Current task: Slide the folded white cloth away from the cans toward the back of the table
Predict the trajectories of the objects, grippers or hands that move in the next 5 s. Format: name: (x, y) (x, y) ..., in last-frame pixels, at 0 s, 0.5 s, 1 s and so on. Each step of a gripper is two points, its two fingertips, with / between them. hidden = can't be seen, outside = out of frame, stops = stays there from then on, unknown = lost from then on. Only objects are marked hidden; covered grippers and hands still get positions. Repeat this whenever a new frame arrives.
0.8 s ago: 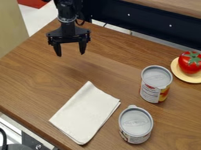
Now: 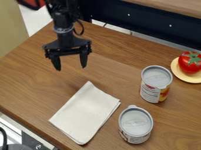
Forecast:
folded white cloth: (85, 113) (85, 113) (85, 113) (86, 110) (88, 95) (91, 76) (94, 62) (95, 57) (93, 61) stops
black robot gripper: (59, 70)/(84, 68) (70, 86)/(86, 84) (80, 101)/(89, 100) (86, 104)/(91, 103) (88, 90)/(93, 90) (92, 73)/(96, 73) (94, 60)/(98, 59) (95, 55)/(99, 55) (93, 60)/(96, 59) (90, 53)/(94, 53) (99, 53)/(103, 52)

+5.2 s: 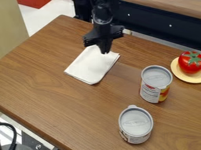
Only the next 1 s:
black robot gripper: (103, 54)/(107, 53) (101, 68)/(106, 68) (83, 84)/(87, 85)

